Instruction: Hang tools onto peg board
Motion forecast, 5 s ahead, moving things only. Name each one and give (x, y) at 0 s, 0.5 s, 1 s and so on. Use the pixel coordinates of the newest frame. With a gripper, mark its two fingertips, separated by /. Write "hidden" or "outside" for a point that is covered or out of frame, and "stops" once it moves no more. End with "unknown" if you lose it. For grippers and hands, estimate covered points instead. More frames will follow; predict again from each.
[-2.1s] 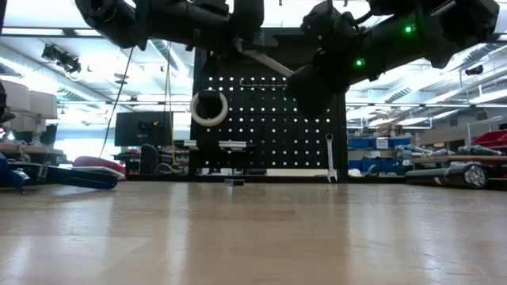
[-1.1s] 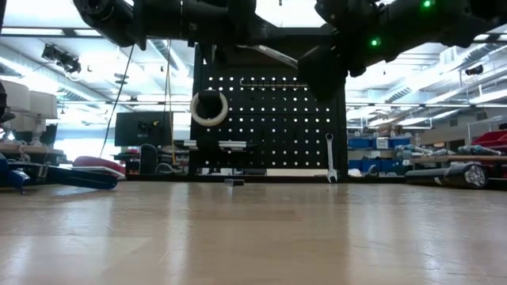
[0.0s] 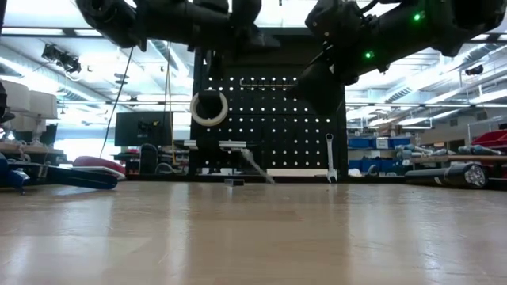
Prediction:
large silver combination wrench: (258, 167) (250, 187) (250, 187) (252, 187) (253, 186) (257, 184) (265, 188) stops
robot's left gripper: (277, 43)/(277, 43) (263, 103)/(266, 102) (236, 172)/(247, 175) (237, 184)/(248, 188) (237, 184)/(247, 187) (241, 185)/(244, 186) (247, 178)/(247, 178) (250, 161)/(252, 161) (242, 187)/(250, 190) (243, 190)/(244, 191) (245, 184)/(245, 184)
robot's right gripper: (286, 89)/(302, 69) (289, 93)/(301, 79) (279, 99)/(291, 91) (279, 101)/(291, 94) (277, 100)/(289, 94) (281, 107)/(290, 99) (303, 149)/(303, 140) (298, 150)/(298, 145) (292, 145)/(294, 140) (292, 144)/(294, 139) (294, 140)/(296, 135)

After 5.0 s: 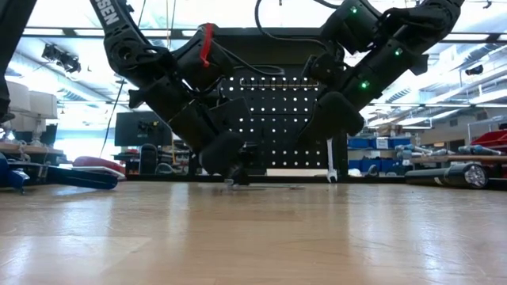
large silver combination wrench: (265, 188) (264, 188) (264, 188) (265, 188) (267, 188) (267, 188) (268, 189) (270, 189) (283, 190) (289, 190) (290, 190)
robot's left gripper: (245, 184)/(245, 184) (248, 166)/(248, 166) (231, 186)/(232, 187) (235, 188)/(235, 188) (247, 178)/(246, 178) (244, 180)/(244, 179) (247, 192)/(249, 180) (255, 192)/(260, 176) (267, 186)/(268, 164) (281, 181)/(280, 163) (272, 184)/(272, 182)
robot's right gripper: (294, 140)/(296, 135) (295, 157)/(296, 151) (283, 164)/(285, 158) (292, 181)/(291, 172) (297, 175)/(292, 181) (290, 175)/(290, 179) (281, 163)/(284, 172) (287, 173)/(291, 178) (288, 174)/(290, 177) (287, 147)/(290, 152) (306, 157)/(312, 161)

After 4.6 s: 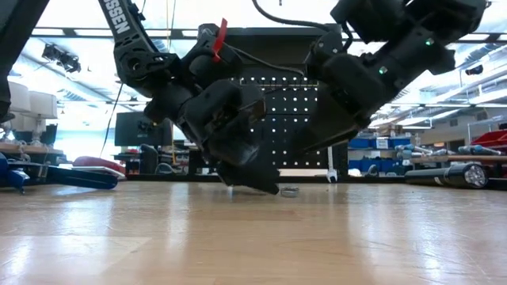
large silver combination wrench: (290, 190) (290, 190) (290, 190) (288, 190) (278, 189) (261, 189) (255, 189) (253, 188) (255, 188) (255, 180) (250, 175)
robot's left gripper: (276, 188)/(274, 173) (271, 178)/(271, 180) (246, 120)/(249, 121) (224, 118)/(229, 118) (218, 97)/(226, 98) (211, 116)/(221, 111) (209, 159)/(219, 156) (228, 188)/(245, 193) (227, 200)/(233, 203) (227, 190)/(231, 192) (233, 156)/(236, 158)
robot's right gripper: (288, 143)/(293, 148) (306, 157)/(312, 161) (294, 139)/(302, 141) (316, 171)/(321, 168) (284, 181)/(289, 178) (246, 153)/(248, 148) (280, 152)/(273, 151) (280, 160)/(269, 155) (283, 161)/(272, 156) (292, 128)/(283, 127) (287, 129)/(279, 123)

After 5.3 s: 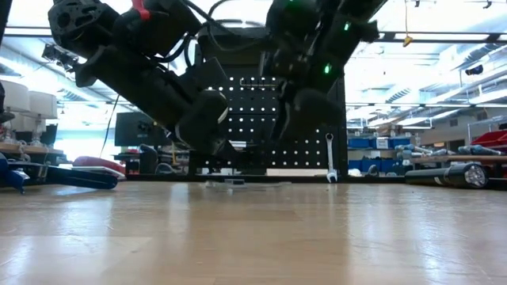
robot's left gripper: (236, 155)/(236, 155) (216, 168)/(219, 170) (200, 164)/(203, 169) (200, 165)/(202, 169) (201, 162)/(204, 168) (206, 180)/(211, 193) (213, 195)/(215, 199) (217, 192)/(217, 193) (224, 185)/(224, 185) (229, 146)/(230, 146) (210, 164)/(210, 165)
robot's right gripper: (277, 146)/(272, 137) (286, 172)/(279, 164) (293, 172)/(286, 172) (292, 183)/(286, 182) (294, 183)/(289, 183) (294, 183)/(288, 183) (294, 184)/(288, 183) (294, 179)/(289, 179) (291, 141)/(287, 143) (285, 163)/(282, 162) (275, 177)/(275, 177)

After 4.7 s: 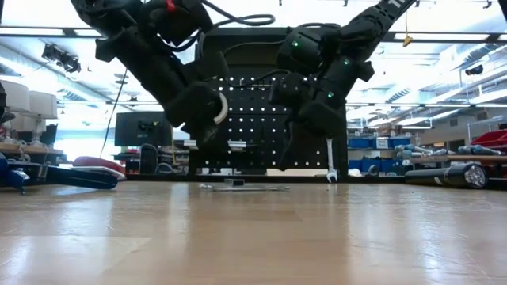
large silver combination wrench: (245, 188) (242, 188) (241, 187) (243, 184) (244, 182) (244, 182) (244, 182) (244, 182) (245, 182) (247, 179) (252, 165)
robot's left gripper: (226, 147)/(226, 148) (207, 168)/(207, 168) (197, 175)/(198, 177) (213, 172)/(213, 172) (212, 180)/(212, 180) (212, 193)/(212, 193) (214, 191)/(214, 191) (216, 191)/(216, 191) (216, 191)/(216, 191) (221, 186)/(221, 186) (233, 128)/(236, 128)
robot's right gripper: (279, 163)/(279, 163) (276, 188)/(276, 188) (275, 182)/(275, 182) (270, 171)/(270, 171) (269, 148)/(269, 148) (272, 149)/(269, 147) (282, 162)/(274, 150) (278, 175)/(271, 160) (264, 183)/(259, 169) (264, 179)/(262, 176) (272, 174)/(271, 173)

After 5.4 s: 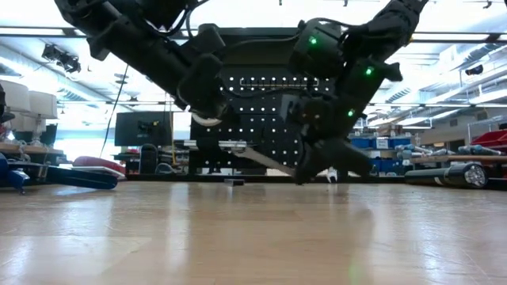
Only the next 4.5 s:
large silver combination wrench: (269, 162) (272, 115) (263, 98) (262, 96) (270, 87) (277, 70) (279, 65) (279, 62) (279, 67) (284, 65)
robot's left gripper: (236, 118)/(241, 118) (245, 79)/(251, 78) (234, 77)/(238, 71) (239, 87)/(244, 81) (237, 89)/(245, 83) (253, 66)/(264, 52) (269, 54)/(278, 45) (274, 48)/(275, 48) (278, 54)/(278, 54) (286, 44)/(286, 44)
robot's right gripper: (296, 176)/(295, 174) (292, 125)/(293, 125) (274, 107)/(275, 108) (273, 110)/(274, 111) (280, 106)/(281, 106) (287, 87)/(289, 87) (283, 79)/(285, 79) (284, 78)/(286, 78) (281, 59)/(291, 60) (288, 59)/(293, 64)

